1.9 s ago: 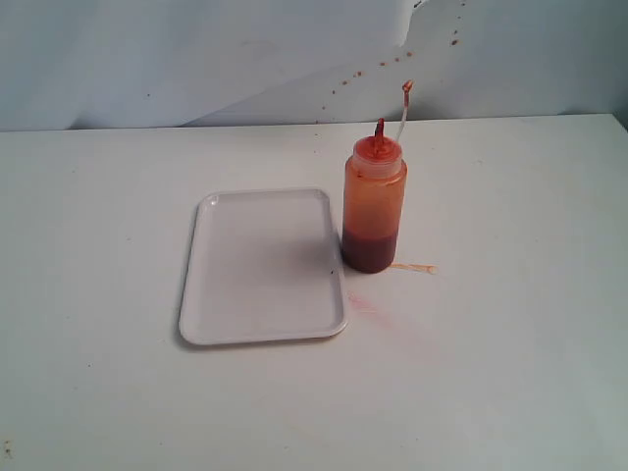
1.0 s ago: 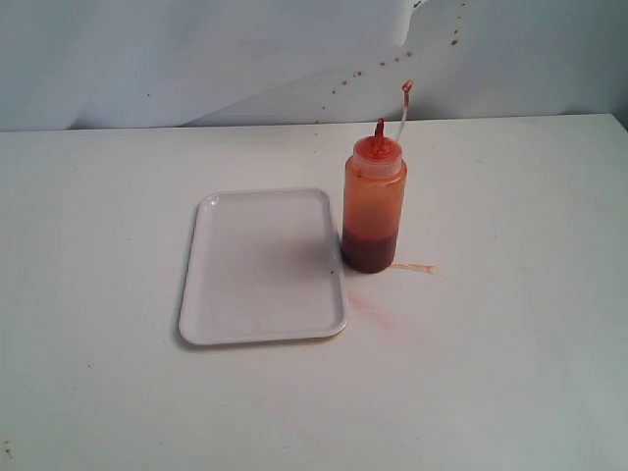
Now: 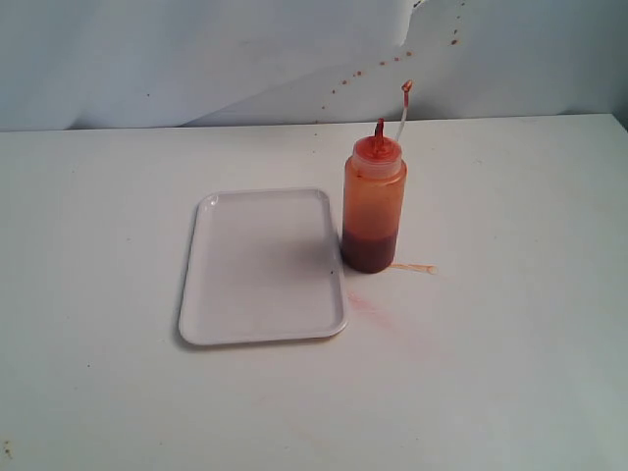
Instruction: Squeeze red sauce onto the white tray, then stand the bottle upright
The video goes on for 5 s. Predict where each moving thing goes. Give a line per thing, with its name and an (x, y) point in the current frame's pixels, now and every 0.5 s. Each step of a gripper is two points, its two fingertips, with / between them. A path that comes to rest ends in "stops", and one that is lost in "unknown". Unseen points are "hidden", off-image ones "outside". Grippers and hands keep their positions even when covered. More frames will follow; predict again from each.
robot's left gripper: outside outside (75, 125)/(75, 125) (180, 260)/(180, 260) (206, 272)/(206, 272) (209, 281)/(209, 281) (194, 256)/(223, 298) (192, 198)/(235, 245) (288, 174)/(325, 232) (323, 183)/(360, 244) (336, 207)/(370, 267)

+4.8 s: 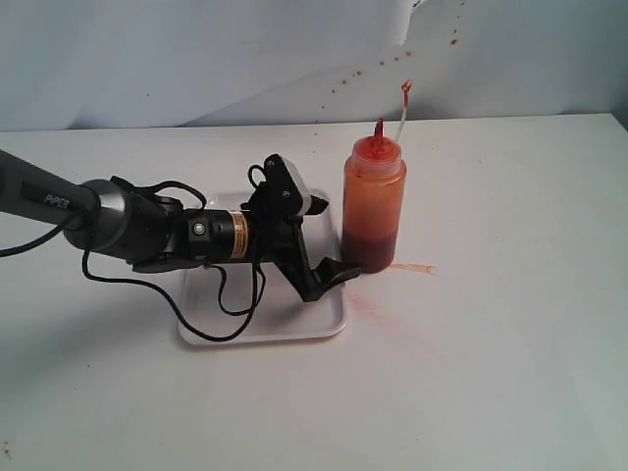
robot's left gripper: (326, 209)/(361, 269) (335, 199)/(375, 253) (340, 197)/(385, 248) (335, 201)/(381, 250) (335, 201)/(381, 250) (335, 201)/(381, 250) (344, 194)/(390, 243) (361, 187)/(406, 238) (380, 194)/(427, 245) (380, 194)/(427, 245) (380, 198)/(425, 251)

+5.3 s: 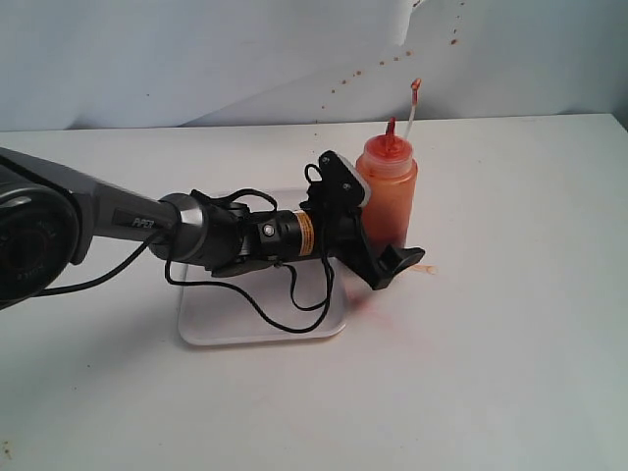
red sauce squeeze bottle: (384, 202) (392, 204) (400, 206) (403, 207) (397, 154) (288, 104) (191, 129) (185, 137) (186, 157) (186, 157) (177, 160)
robot's left gripper: (376, 202)/(421, 254) (389, 211)/(434, 267) (393, 220)/(424, 258) (393, 220)/(424, 258) (403, 163)/(438, 205) (293, 110)/(336, 159) (199, 147)/(246, 195) (187, 156)/(234, 203) (185, 172)/(230, 221) (185, 172)/(230, 221) (169, 174)/(214, 223)

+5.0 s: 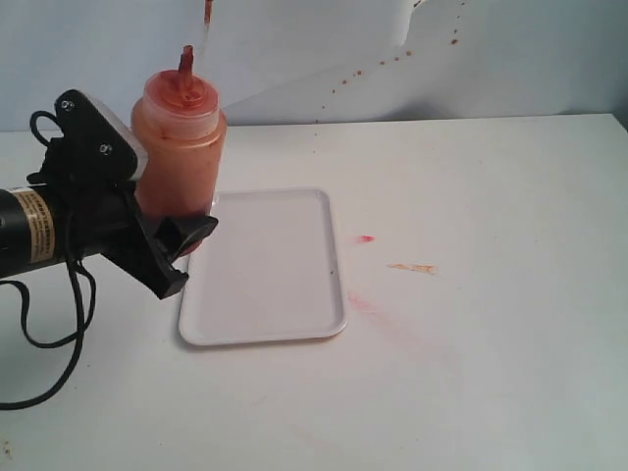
red sauce squeeze bottle: (177, 160) (193, 161) (216, 160) (215, 159) (208, 157) (208, 159) (208, 159) (208, 159) (188, 135) (191, 126) (191, 120)
robot's left gripper: (169, 174)/(214, 223) (169, 154)/(210, 213) (195, 158)/(227, 212) (187, 147)/(217, 204) (178, 144)/(206, 202) (178, 144)/(205, 203) (178, 144)/(205, 203) (179, 144)/(205, 203) (161, 92)/(178, 155) (163, 68)/(168, 125) (164, 52)/(155, 102)
robot's right gripper: outside outside outside (428, 74)/(428, 74) (332, 143)/(332, 143) (328, 166)/(328, 166) (293, 51)/(293, 51) (294, 53)/(294, 53) (354, 44)/(354, 44) (356, 53)/(356, 53) (345, 90)/(345, 90)

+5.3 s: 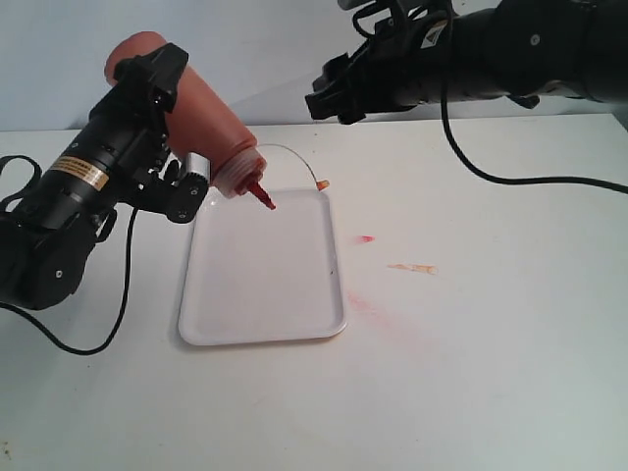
robot's right gripper: (318, 96)/(366, 73) (254, 119)/(324, 73) (193, 129)/(259, 85) (197, 149)/(255, 103) (188, 149)/(239, 106) (187, 143)/(230, 109) (170, 134)/(239, 90) (170, 134)/(240, 90) (191, 139)/(235, 105) (192, 138)/(236, 106) (182, 134)/(248, 81)

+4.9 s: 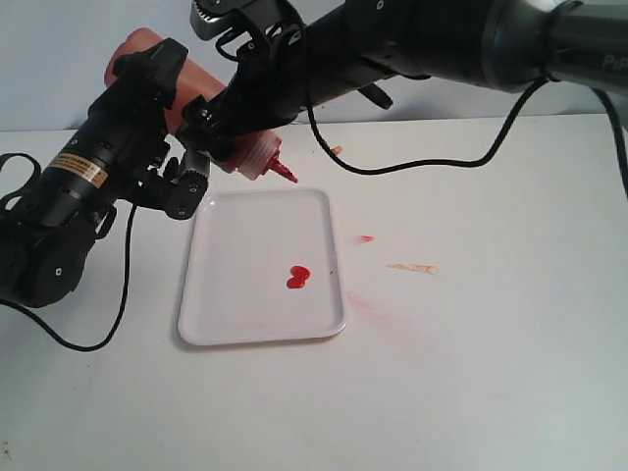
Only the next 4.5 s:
red sauce squeeze bottle: (195, 106) (179, 128) (159, 130) (154, 115) (156, 104) (185, 109) (235, 122) (285, 135) (319, 151) (360, 164)
robot's left gripper: (180, 43)/(167, 89) (156, 71)/(150, 120) (110, 88)/(138, 142) (98, 108)/(158, 145) (129, 116)/(191, 140) (215, 117)/(265, 141) (252, 125)/(297, 149) (294, 151)/(330, 185) (323, 173)/(352, 214) (378, 192)/(407, 241)
robot's right gripper: (185, 144)/(250, 94) (252, 76)/(295, 34) (461, 51)/(461, 51) (530, 110)/(530, 110) (543, 126)/(543, 126) (437, 126)/(437, 126) (368, 136)/(410, 105) (297, 170)/(359, 110) (301, 175)/(364, 118) (294, 178)/(357, 118)

